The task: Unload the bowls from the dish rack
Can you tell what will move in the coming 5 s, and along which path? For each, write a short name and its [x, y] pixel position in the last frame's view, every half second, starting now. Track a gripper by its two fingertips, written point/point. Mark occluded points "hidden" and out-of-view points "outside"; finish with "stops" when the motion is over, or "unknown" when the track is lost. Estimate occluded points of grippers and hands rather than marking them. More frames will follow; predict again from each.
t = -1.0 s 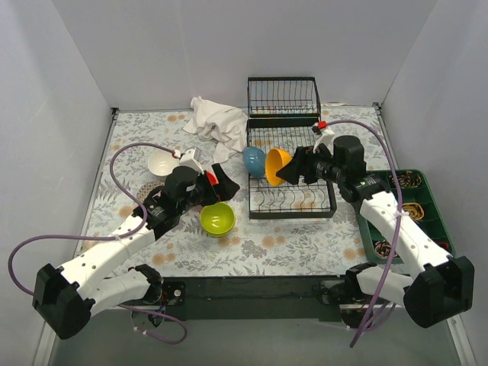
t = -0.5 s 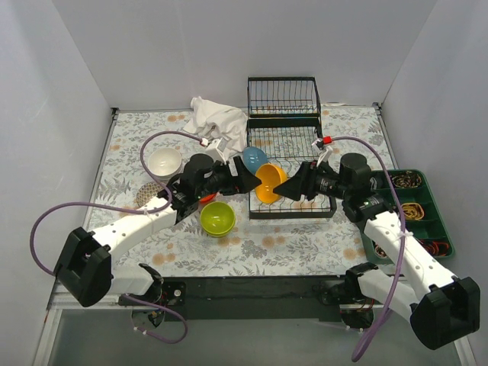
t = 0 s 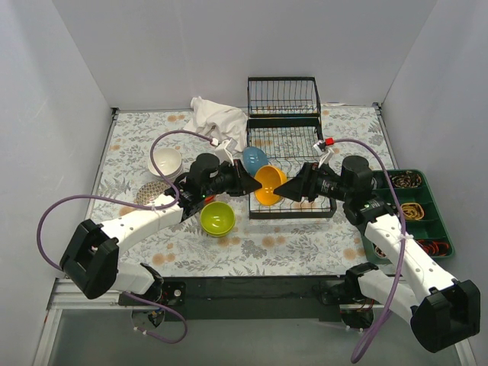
orange bowl: [270, 185] [270, 185] [252, 184] [218, 195] [181, 209] [184, 215] stops
robot's left gripper: [259, 184]/[261, 184] [259, 184]/[261, 184] [242, 185]/[244, 185] [178, 195]/[180, 194] [167, 223]/[168, 222] [169, 230]/[177, 223] [159, 222]/[180, 201] [155, 212]/[178, 193] [157, 210]/[180, 192] [171, 198]/[194, 186] [198, 185]/[218, 176]
robot's right gripper: [274, 190]/[282, 188] [274, 190]/[282, 188] [273, 193]/[284, 190] [276, 191]/[292, 187] [276, 193]/[293, 188] [275, 191]/[292, 185] [249, 169]/[270, 160] [239, 158]/[261, 149] [251, 160]/[262, 156] [259, 158]/[273, 154] [255, 168]/[268, 165]

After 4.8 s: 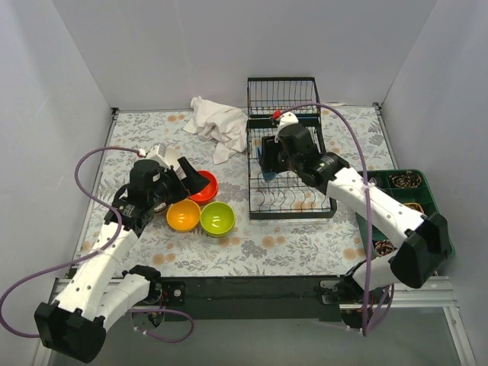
blue bowl: [268, 164] [244, 178] [237, 184] [218, 190] [194, 202] [185, 205] [184, 208] [182, 211] stops
robot's left gripper: [188, 190]/[209, 180] [217, 179]/[236, 174] [227, 180]/[230, 179] [209, 193]/[211, 192] [179, 217]/[181, 215] [170, 220]/[171, 218] [171, 223]/[173, 221] [164, 231]/[178, 217] [151, 198]/[175, 180] [126, 193]/[154, 179] [113, 204]/[141, 191]
robot's right gripper: [260, 161]/[274, 158] [245, 177]/[255, 174] [241, 178]/[249, 177] [240, 185]/[253, 182] [252, 187]/[272, 179] [259, 188]/[280, 178] [262, 187]/[283, 177] [260, 186]/[282, 177] [258, 144]/[281, 141] [343, 131]/[373, 135] [366, 177]/[401, 179]

